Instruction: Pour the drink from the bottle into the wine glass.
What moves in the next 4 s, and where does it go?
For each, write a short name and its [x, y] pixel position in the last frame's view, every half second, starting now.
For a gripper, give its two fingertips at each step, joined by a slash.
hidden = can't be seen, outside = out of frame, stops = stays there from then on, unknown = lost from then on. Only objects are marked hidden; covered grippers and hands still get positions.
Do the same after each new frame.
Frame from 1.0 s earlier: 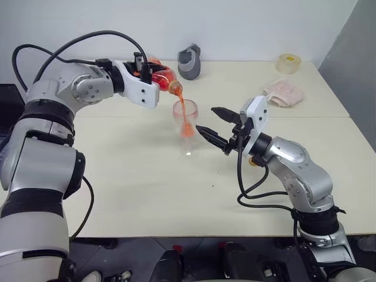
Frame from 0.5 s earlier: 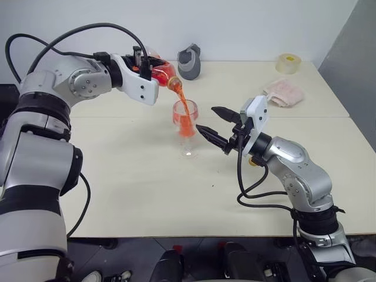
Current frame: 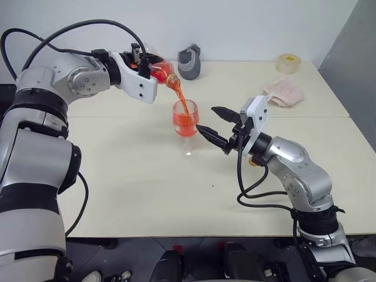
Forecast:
clear plastic bottle of red drink: [154, 65] [155, 63] [158, 67] [144, 63] [115, 102] [118, 117] [122, 121] [125, 120] [127, 120]
left gripper: [164, 59]/[155, 76] [166, 57]/[158, 73] [161, 57]/[161, 74] [133, 57]/[152, 67] [105, 99]/[122, 98] [107, 113]/[124, 112] [110, 125]/[132, 125] [119, 141]/[144, 142] [125, 151]/[151, 152]
right gripper: [196, 125]/[211, 108] [196, 125]/[211, 108] [197, 126]/[212, 109] [200, 137]/[213, 118] [210, 170]/[219, 146] [211, 166]/[222, 142] [219, 162]/[231, 142] [235, 157]/[251, 143] [245, 155]/[263, 145]

